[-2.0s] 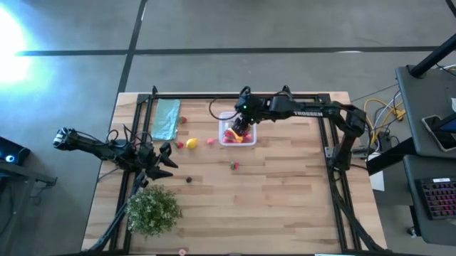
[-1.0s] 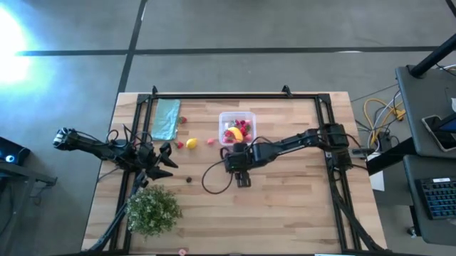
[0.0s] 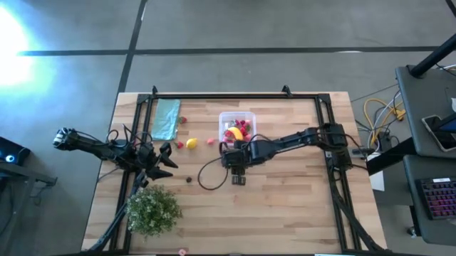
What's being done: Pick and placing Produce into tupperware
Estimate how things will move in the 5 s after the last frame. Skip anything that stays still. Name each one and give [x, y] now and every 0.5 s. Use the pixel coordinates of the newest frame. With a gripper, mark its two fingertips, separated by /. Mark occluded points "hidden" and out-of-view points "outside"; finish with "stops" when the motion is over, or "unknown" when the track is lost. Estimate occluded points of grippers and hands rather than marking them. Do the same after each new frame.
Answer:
robot's left gripper: [176, 168]/[172, 174] [176, 168]/[172, 174] [176, 168]/[172, 174] [176, 168]/[172, 174] [176, 167]/[171, 173] [174, 166]/[170, 172] [171, 154]/[165, 153] [170, 137]/[164, 137] [164, 128]/[158, 129] [163, 139]/[156, 141] [176, 151]/[170, 155]
robot's right gripper: [233, 168]/[233, 162] [234, 123]/[238, 118] [234, 131]/[239, 122] [231, 152]/[234, 142] [231, 168]/[233, 158] [229, 177]/[231, 167] [231, 187]/[232, 177] [216, 176]/[219, 165] [210, 166]/[213, 156] [221, 169]/[220, 159] [246, 139]/[243, 129]

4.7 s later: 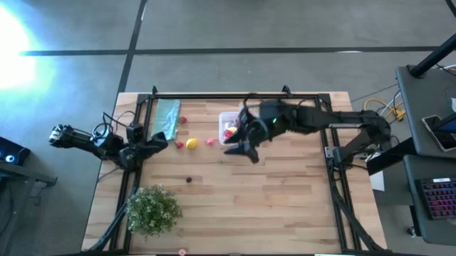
robot's left gripper: [168, 144]/[161, 147] [181, 156]/[176, 159] [190, 169]/[184, 171] [200, 178]/[197, 182] [200, 187]/[198, 191] [200, 204]/[197, 210] [192, 196]/[191, 204] [195, 195]/[193, 203] [214, 207]/[213, 215] [196, 247]/[193, 254] outside
robot's right gripper: [226, 153]/[226, 144] [259, 140]/[255, 130] [273, 147]/[268, 137] [291, 151]/[286, 140] [306, 154]/[300, 144] [299, 159]/[294, 149] stops

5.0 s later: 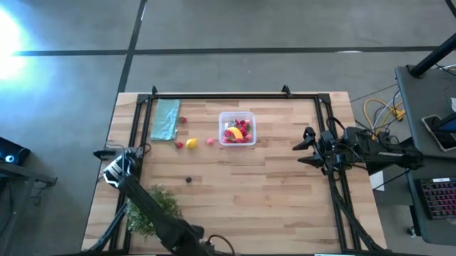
robot's left gripper: outside outside outside outside [184, 255]/outside [184, 250]/outside [183, 255]/outside [180, 252]/outside [178, 251]/outside [178, 252]/outside outside

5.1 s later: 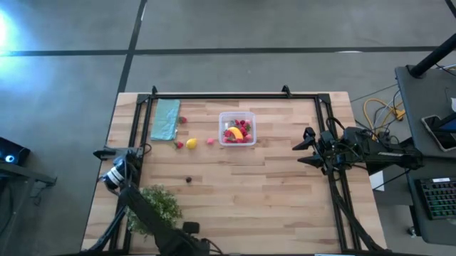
robot's left gripper: outside [230, 197]/[229, 200] [236, 130]/[237, 133] [229, 126]/[233, 135] [204, 158]/[208, 168] [185, 176]/[193, 182] [189, 178]/[197, 183] [188, 177]/[195, 183] [188, 178]/[193, 183] [194, 178]/[197, 181] [225, 135]/[228, 138]

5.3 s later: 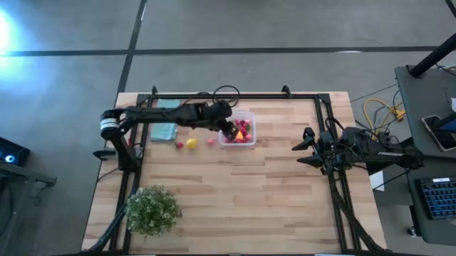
robot's left gripper: [229, 122]/[234, 125] [210, 140]/[213, 146] [215, 143]/[216, 149] [214, 139]/[215, 145] [212, 139]/[212, 145] [216, 127]/[219, 134] [214, 126]/[220, 137] [214, 125]/[219, 136] [208, 116]/[214, 124] [211, 116]/[216, 123] [217, 118]/[224, 123]

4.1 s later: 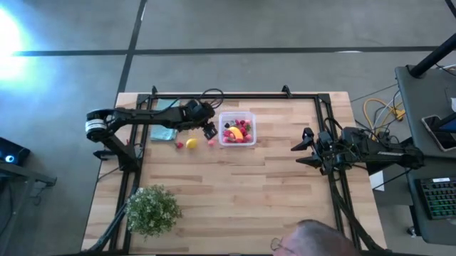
small pink berry: [211, 142] hidden hidden hidden hidden hidden [210, 145] [210, 146] [211, 142] [226, 128] hidden
robot's left gripper: [208, 114]/[214, 121] [212, 116]/[218, 124] [218, 121]/[224, 126] [215, 132]/[218, 140] [212, 135]/[213, 143] [211, 138]/[212, 146] [216, 137]/[217, 145] [214, 138]/[215, 146] [216, 140]/[216, 143] [229, 121]/[230, 124] [240, 117]/[242, 124]

